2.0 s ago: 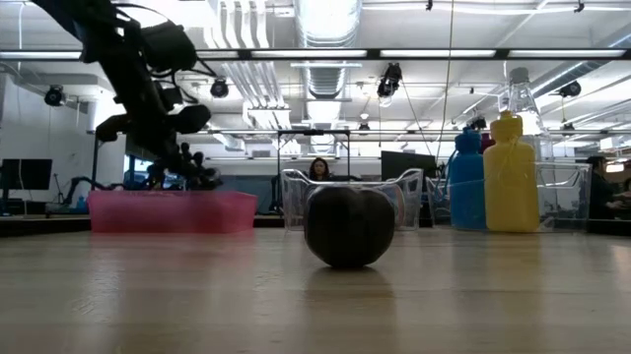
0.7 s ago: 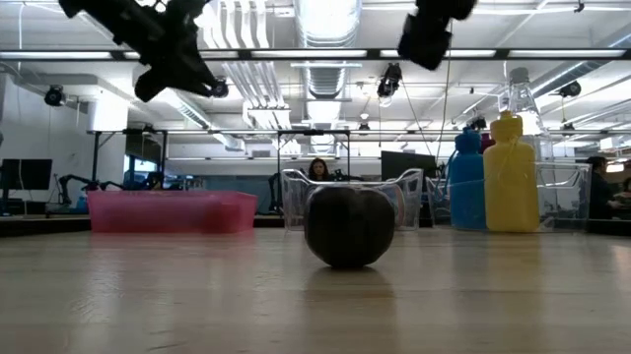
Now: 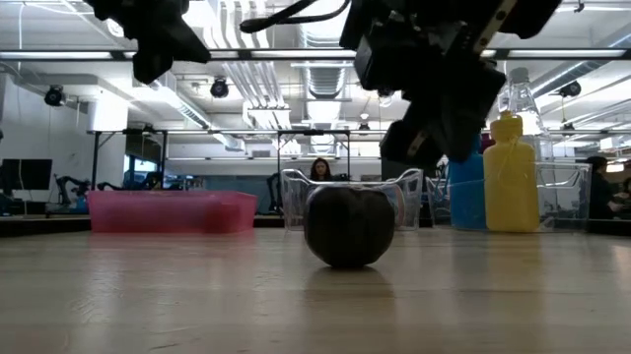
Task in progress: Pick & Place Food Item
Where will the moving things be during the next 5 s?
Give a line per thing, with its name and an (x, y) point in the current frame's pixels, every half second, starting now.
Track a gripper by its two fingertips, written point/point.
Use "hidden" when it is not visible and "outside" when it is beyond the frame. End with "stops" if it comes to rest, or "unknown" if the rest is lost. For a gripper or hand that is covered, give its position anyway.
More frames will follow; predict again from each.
dark plum: (349, 226) (349, 226) (318, 225) (287, 224) (256, 223) stops
robot's left gripper: (208, 62)/(208, 59) (208, 8)/(208, 4) (208, 1)/outside (208, 1)/outside (204, 11)/(204, 7) (211, 11)/(211, 0) (231, 34)/(226, 21) (243, 52)/(235, 39) (249, 83)/(241, 72) (252, 94)/(247, 84) (261, 94)/(256, 82)
robot's right gripper: (455, 151)/(455, 151) (421, 196)/(421, 196) (373, 199)/(373, 199) (305, 200)/(305, 200) (285, 174)/(285, 174) (350, 84)/(350, 84) (392, 15)/(392, 15) (434, 2)/(434, 2) outside (429, 1)/(429, 1) (428, 2)/(428, 2)

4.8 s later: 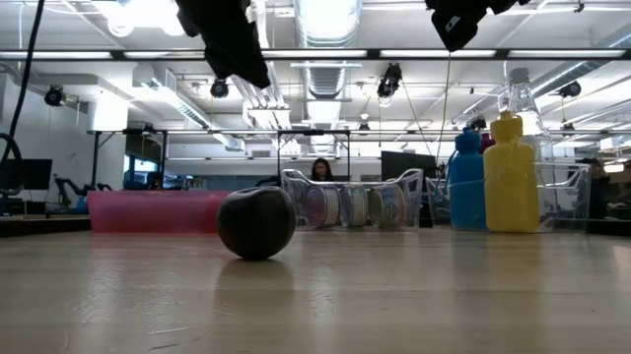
dark plum: (256, 223) (256, 223) (257, 223) (258, 223) (260, 222) (254, 170) (239, 106) (207, 142) (188, 182) (188, 191) (186, 203)
robot's left gripper: (262, 88)/(259, 76) (267, 111)/(254, 88) (273, 186)/(238, 174) (279, 218)/(242, 225) (275, 219)/(253, 226) (284, 168)/(274, 162) (239, 103)/(248, 94) (199, 145)/(217, 143) (182, 182)/(202, 180) (174, 185)/(206, 183) (188, 148)/(216, 142)

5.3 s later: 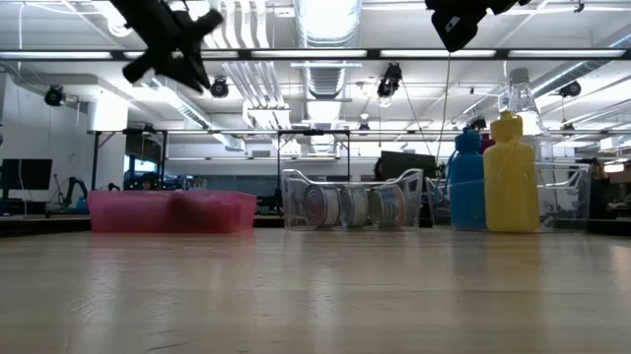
robot's left gripper: (202, 95)/(210, 91) (194, 29)/(194, 29) (171, 10)/(171, 10) (149, 38)/(149, 38) (141, 49)/(141, 49) (149, 70)/(149, 70) (156, 80)/(156, 80) stops
robot's right gripper: (428, 2)/(428, 2) (428, 2)/(428, 2) (428, 2)/(428, 2) outside outside outside outside outside (522, 49)/(522, 49) (518, 73)/(518, 73) (518, 74)/(518, 74)

